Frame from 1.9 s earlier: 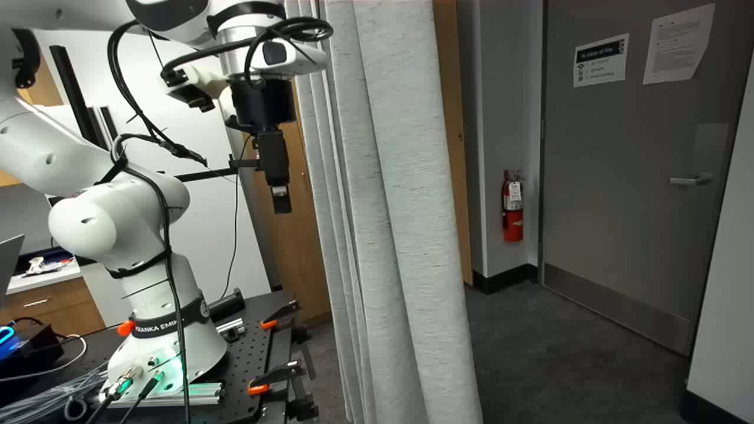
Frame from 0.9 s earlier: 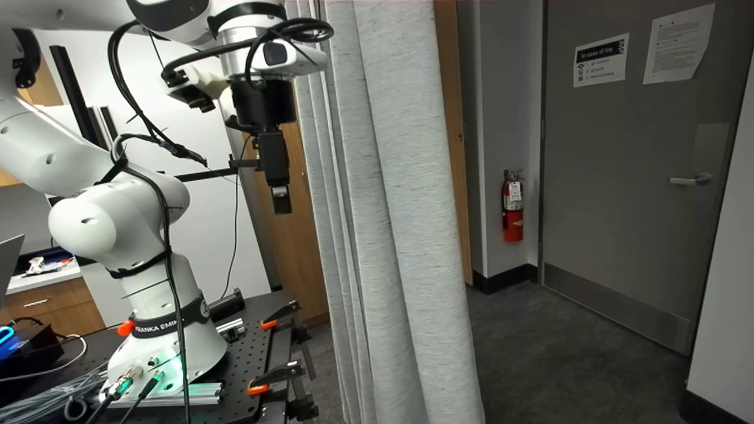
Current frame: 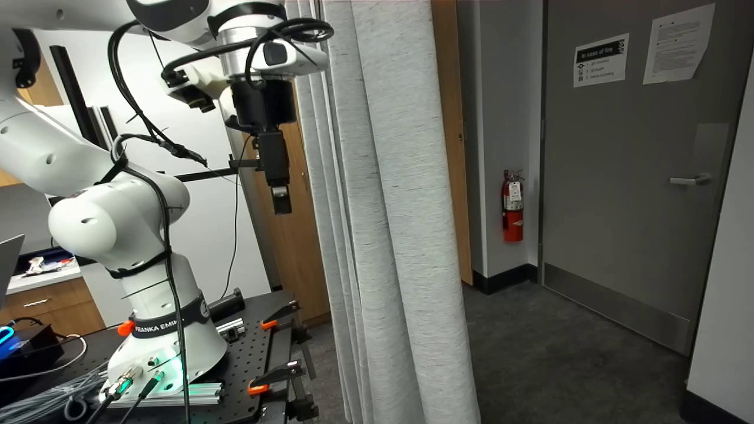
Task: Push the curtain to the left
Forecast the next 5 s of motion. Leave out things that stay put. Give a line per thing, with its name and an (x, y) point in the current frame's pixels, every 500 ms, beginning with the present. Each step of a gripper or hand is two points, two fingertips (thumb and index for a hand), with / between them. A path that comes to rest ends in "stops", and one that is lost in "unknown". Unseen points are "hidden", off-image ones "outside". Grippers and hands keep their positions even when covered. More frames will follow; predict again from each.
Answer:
gripper: (282, 213)/(281, 201) (282, 213)/(281, 201) (282, 213)/(281, 201) (302, 203)/(295, 194) (351, 160)/(333, 164) (373, 143)/(352, 153) (374, 143)/(352, 153) (384, 136)/(361, 143) (408, 99)/(383, 114) (406, 105)/(379, 117) (395, 118)/(368, 126)

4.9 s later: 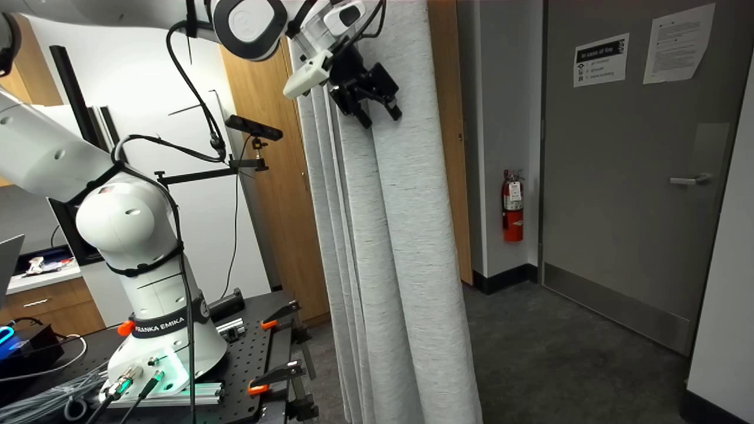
gripper: (398, 117)/(370, 126) (393, 114)/(366, 122) (406, 82)/(378, 98) (412, 46)/(386, 71) (413, 8)/(389, 41) outside/(390, 13) outside outside outside outside outside

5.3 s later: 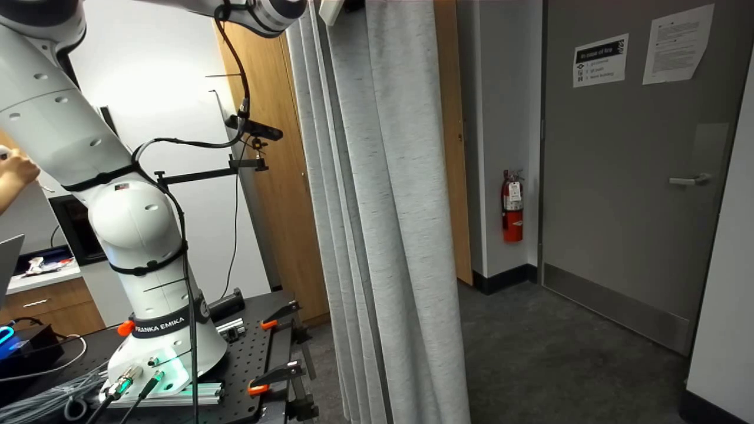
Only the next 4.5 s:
light grey curtain: (383, 204) (376, 205) (369, 206) (362, 206) (354, 207) (351, 207) (352, 207) (357, 208) stops
human hand: (12, 152)/(32, 168) (7, 163)/(27, 176) (4, 171)/(20, 183) outside outside outside outside (1, 183)/(8, 192) outside outside
gripper: outside outside/(372, 0) (359, 5)/(359, 6) (347, 10)/(347, 11) (338, 17)/(337, 17) stops

